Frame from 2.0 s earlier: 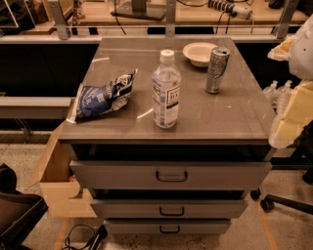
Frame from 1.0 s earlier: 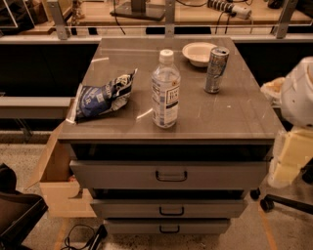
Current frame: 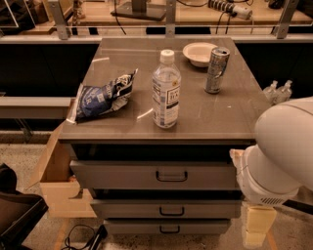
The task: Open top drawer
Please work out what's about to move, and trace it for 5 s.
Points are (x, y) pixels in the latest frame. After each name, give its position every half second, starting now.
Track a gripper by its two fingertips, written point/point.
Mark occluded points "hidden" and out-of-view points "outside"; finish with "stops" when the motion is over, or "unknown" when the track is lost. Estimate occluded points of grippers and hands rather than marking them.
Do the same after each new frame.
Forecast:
grey drawer with black handle: (171, 167) (171, 167) (171, 167) (171, 167) (171, 167) (171, 167) (171, 167) (171, 168) (171, 170) (171, 173) (171, 174)
white gripper with yellow fingers: (252, 245)/(231, 153) (248, 246)/(227, 154) (229, 248)/(210, 162) (210, 248)/(194, 169) (199, 248)/(185, 172) (188, 248)/(176, 174) (181, 246)/(170, 175) (176, 228)/(169, 177) (173, 215)/(170, 181) (172, 205)/(170, 187) (171, 202)/(170, 188)

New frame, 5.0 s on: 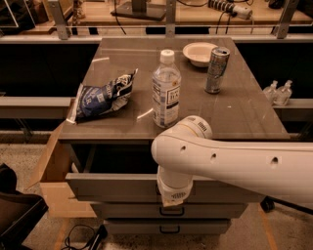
white gripper with yellow fingers: (171, 202)/(170, 188) (172, 205)/(171, 192) (173, 206)/(171, 193) (173, 207)/(171, 196) (173, 208)/(172, 198) (177, 201)/(175, 194) (185, 190)/(181, 180) (210, 187)/(203, 176) (221, 186)/(212, 176) (223, 187)/(213, 178) (220, 186)/(210, 178)

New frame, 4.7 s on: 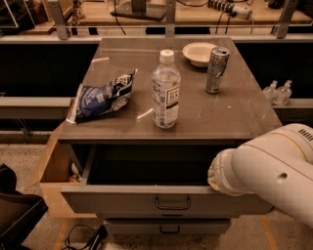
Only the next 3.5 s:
grey drawer with black handle: (172, 180) (172, 180) (172, 180) (172, 180) (172, 183) (172, 189) (173, 198) (174, 204)
white gripper with yellow fingers: (222, 187)/(212, 178) (218, 186)/(209, 178) (214, 184)/(206, 177) (213, 184)/(205, 177) (217, 192)/(209, 185) (220, 202)/(212, 195) (222, 215)/(213, 207) (223, 224)/(213, 216)

